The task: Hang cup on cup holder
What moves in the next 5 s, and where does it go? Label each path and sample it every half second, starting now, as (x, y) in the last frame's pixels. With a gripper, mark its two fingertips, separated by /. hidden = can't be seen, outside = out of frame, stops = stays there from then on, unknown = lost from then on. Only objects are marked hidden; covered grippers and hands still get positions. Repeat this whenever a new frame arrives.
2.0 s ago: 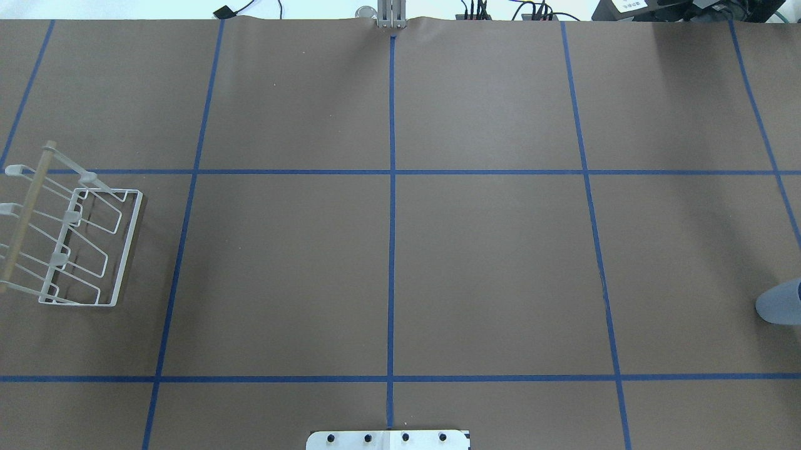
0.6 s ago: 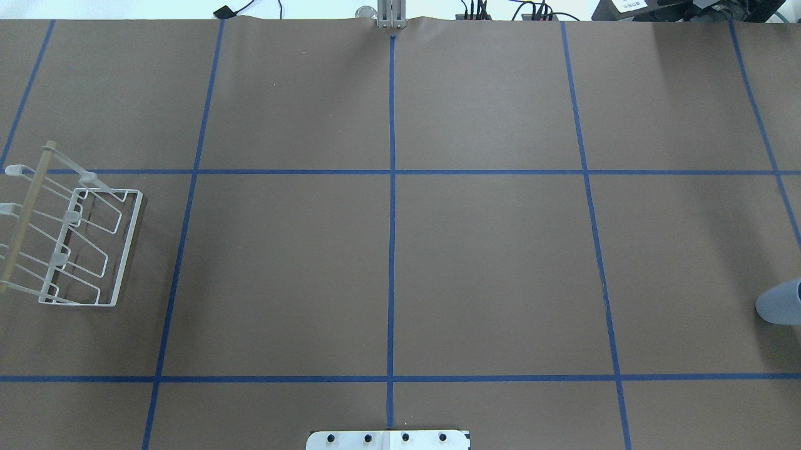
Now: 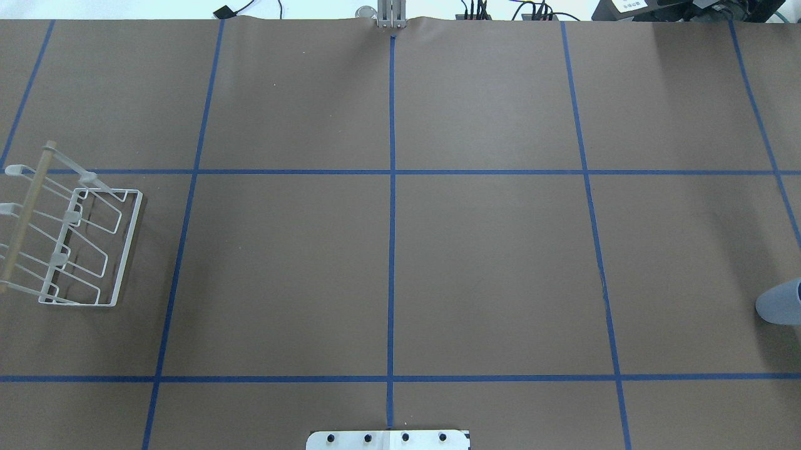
light blue cup: (783, 302) (783, 302) (783, 302) (783, 302) (783, 302) (783, 302) (783, 302) (783, 302) (783, 302) (787, 286) (761, 249)

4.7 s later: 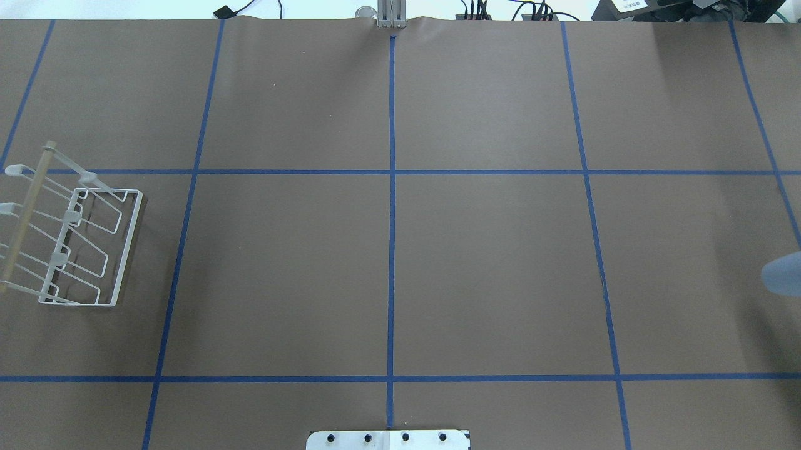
light blue cup: (790, 274) (733, 224) (676, 175) (620, 126) (578, 137) (542, 139) (509, 129) (472, 136) (433, 144) (409, 152) (398, 162)
robot's left gripper: outside outside outside (18, 118)/(53, 98) (120, 121)/(151, 93) (209, 142)/(236, 107) (248, 157)/(272, 119) (277, 169)/(296, 119) (310, 175)/(306, 106) (325, 193)/(305, 118) (336, 215)/(316, 138)
robot's right gripper: outside (796, 187)/(798, 188) (728, 131)/(730, 132) (642, 138)/(644, 139) (590, 153)/(592, 155) (566, 182)/(568, 184) (536, 155)/(537, 158) (480, 169)/(481, 172) (444, 179)/(445, 182) (431, 180)/(431, 184) (427, 200)/(428, 204)

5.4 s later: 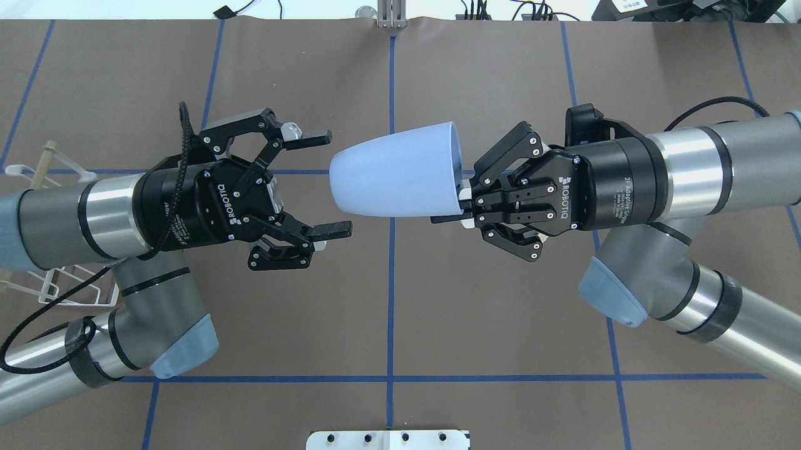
light blue cup: (397, 172) (391, 182) (387, 188) (382, 190) (379, 191) (377, 192) (365, 198) (356, 195) (323, 125) (285, 100) (251, 88)
robot's left gripper: (347, 222)/(328, 139) (349, 223)/(328, 139) (351, 227)/(331, 142) (352, 229)/(331, 144) (353, 233)/(333, 148) (355, 228)/(339, 162) (343, 233)/(327, 167) (336, 229)/(319, 164) (310, 167)/(291, 104) (268, 129)/(258, 79) (228, 110)/(234, 73)
robot's right gripper: (428, 208)/(428, 213) (423, 220)/(423, 224) (417, 225)/(417, 229) (412, 226)/(412, 230) (407, 226)/(408, 231) (406, 219)/(407, 232) (423, 176)/(428, 251) (458, 146)/(459, 219) (531, 103)/(531, 160) (635, 75)/(643, 111) (725, 68)/(741, 90)

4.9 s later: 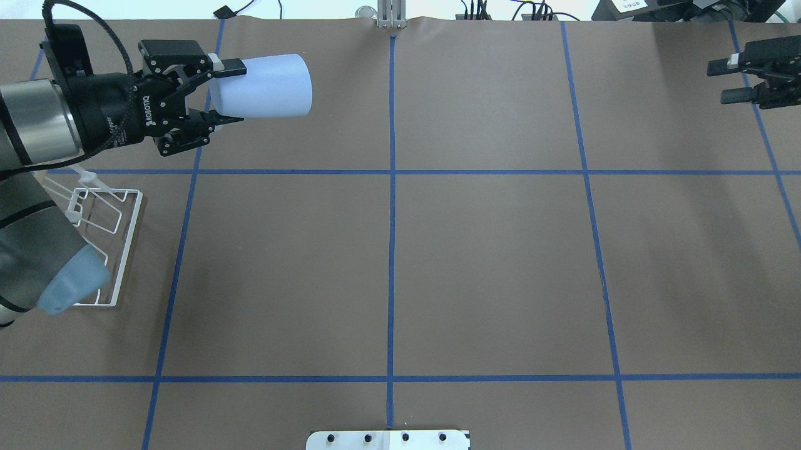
light blue cup: (262, 87) (214, 91) (132, 103) (92, 131) (77, 149) (71, 159) (72, 161) (77, 169) (83, 175) (88, 179) (94, 185)
robot's left gripper: (240, 112)/(243, 71) (177, 102)/(196, 76) (100, 99)/(133, 89) (44, 132)/(87, 132) (39, 142)/(82, 145) (38, 146)/(81, 150) (42, 150)/(84, 153) (48, 157)/(89, 159) (53, 159)/(92, 161) (60, 168)/(99, 169) (65, 173)/(103, 175)
robot's right gripper: (708, 70)/(722, 95) (763, 63)/(791, 73) (791, 75)/outside outside outside (797, 104)/outside (795, 104)/outside stops

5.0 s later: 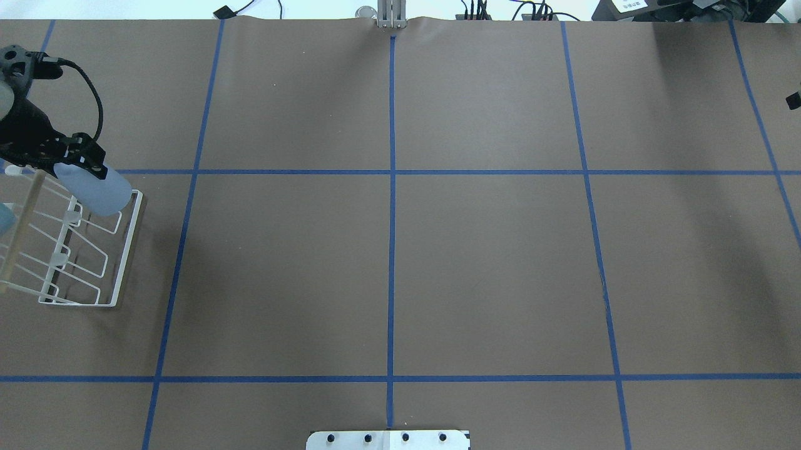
light blue cup: (94, 185) (96, 186) (101, 188) (111, 195) stops
robot's left gripper: (65, 174)/(103, 175) (68, 174)/(106, 175) (68, 173)/(107, 174) (60, 170)/(110, 172) (55, 159)/(105, 162) outside/(26, 133) outside outside outside outside outside
robot's right gripper: (790, 105)/outside (788, 105)/outside (787, 105)/outside (787, 105)/outside (787, 105)/outside (799, 102)/outside outside outside outside outside outside

